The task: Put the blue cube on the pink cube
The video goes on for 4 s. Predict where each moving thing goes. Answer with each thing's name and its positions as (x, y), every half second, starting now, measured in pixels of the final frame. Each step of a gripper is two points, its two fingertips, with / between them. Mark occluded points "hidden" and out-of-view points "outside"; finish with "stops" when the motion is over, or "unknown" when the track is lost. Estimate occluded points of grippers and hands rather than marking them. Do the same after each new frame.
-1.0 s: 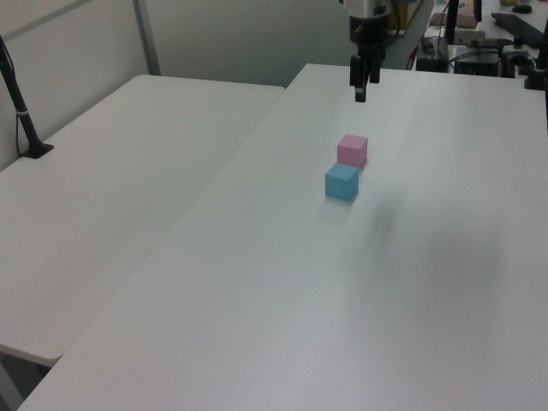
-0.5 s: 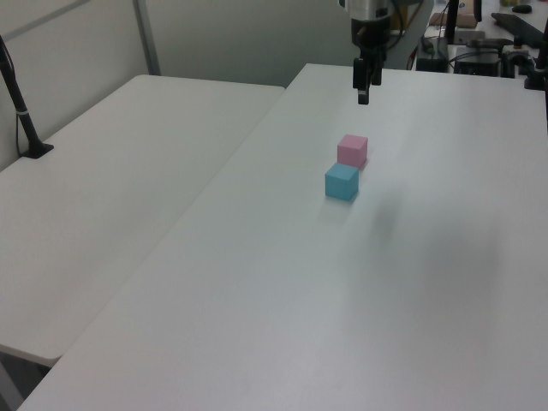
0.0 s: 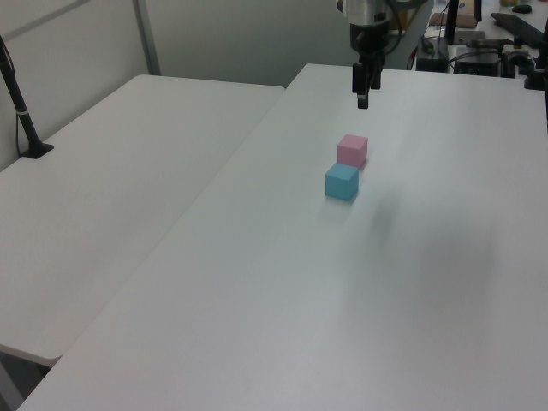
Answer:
blue cube: (342, 182) (342, 182) (341, 182) (340, 182) (341, 182) (341, 179) (349, 136) (354, 133) (354, 132)
gripper: (375, 91)/(364, 108) (360, 133)/(348, 151) (346, 168)/(335, 188) (345, 168)/(335, 186) (348, 163)/(336, 182) (347, 172)/(340, 185) (357, 125)/(350, 136) (360, 126)/(354, 136) (360, 105)/(349, 122)

